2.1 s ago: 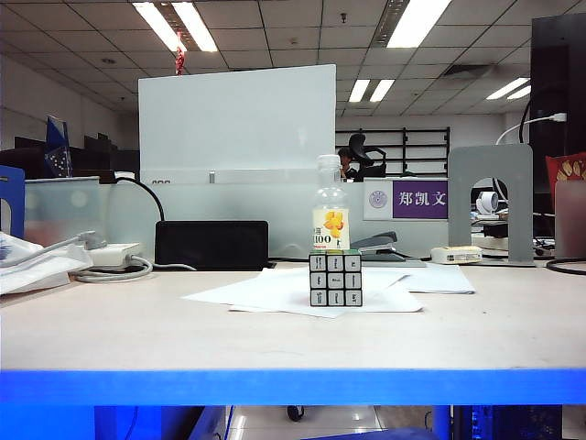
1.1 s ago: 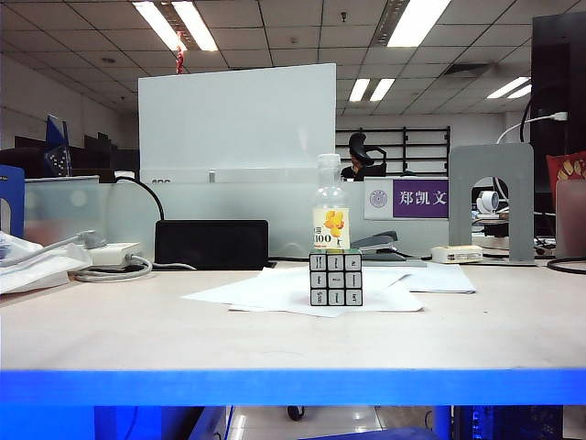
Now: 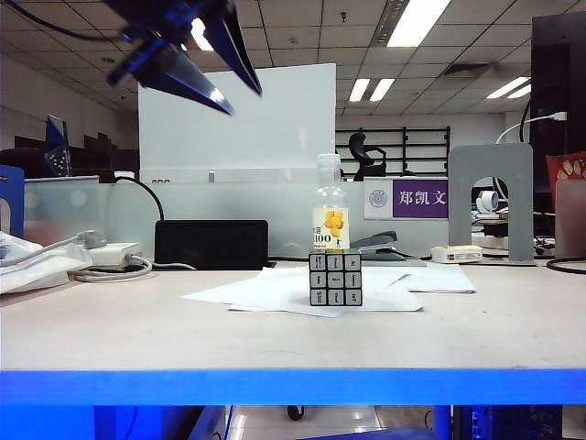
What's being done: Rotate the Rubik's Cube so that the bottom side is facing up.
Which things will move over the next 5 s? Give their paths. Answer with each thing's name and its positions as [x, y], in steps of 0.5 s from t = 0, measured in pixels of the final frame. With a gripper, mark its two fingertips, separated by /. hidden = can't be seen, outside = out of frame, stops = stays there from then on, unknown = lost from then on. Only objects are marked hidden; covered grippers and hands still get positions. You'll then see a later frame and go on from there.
robot's left gripper: [230, 106]/[257, 88] [303, 146]/[331, 129] [300, 219]/[368, 186] [321, 194]/[383, 164] [288, 228]/[353, 211] [298, 254]/[363, 238] [312, 258]/[374, 243] [310, 285]/[373, 273] [315, 290]/[377, 279] [319, 289]/[377, 278] [324, 289]/[364, 282]

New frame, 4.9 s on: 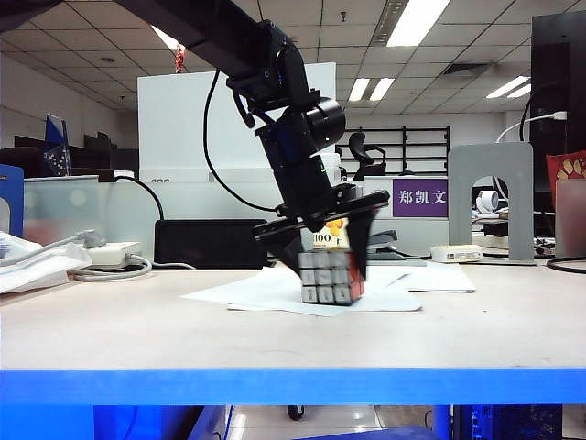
Rubik's Cube: [331, 277] [353, 269] [418, 189] [478, 94] [573, 12] hidden hidden hidden hidden hidden hidden
robot's left gripper: [319, 292]/[371, 282] [345, 291]/[384, 276] [435, 229]/[460, 181] [523, 120]/[532, 52] outside outside outside outside outside stops

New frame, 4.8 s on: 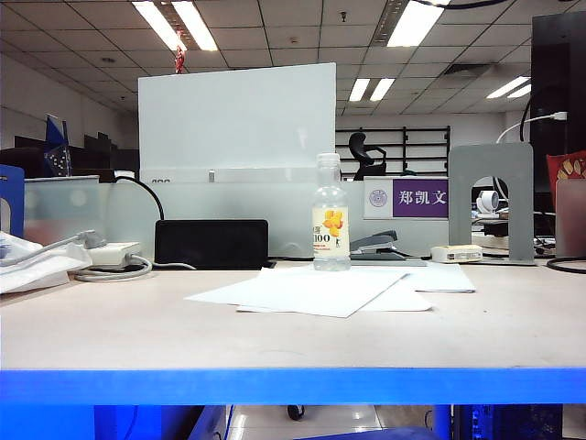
Rubik's Cube: hidden hidden hidden [505, 26] [499, 77] [492, 139] [482, 183] [465, 217] [402, 219] [393, 245] [400, 264]
robot's right gripper: outside outside outside [492, 14]/[534, 35] [461, 69]/[505, 95] [444, 134]/[493, 160] [473, 195]/[535, 224] [444, 230]/[503, 255] [354, 212]/[402, 236] [371, 252]/[422, 268] [372, 284]/[424, 298]

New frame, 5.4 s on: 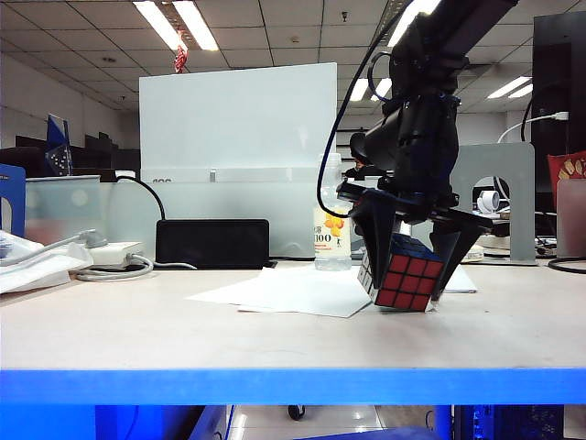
robot's right gripper: [372, 288]/[424, 302] [364, 297]/[439, 314] [334, 189]/[391, 202] outside outside outside outside outside outside outside outside

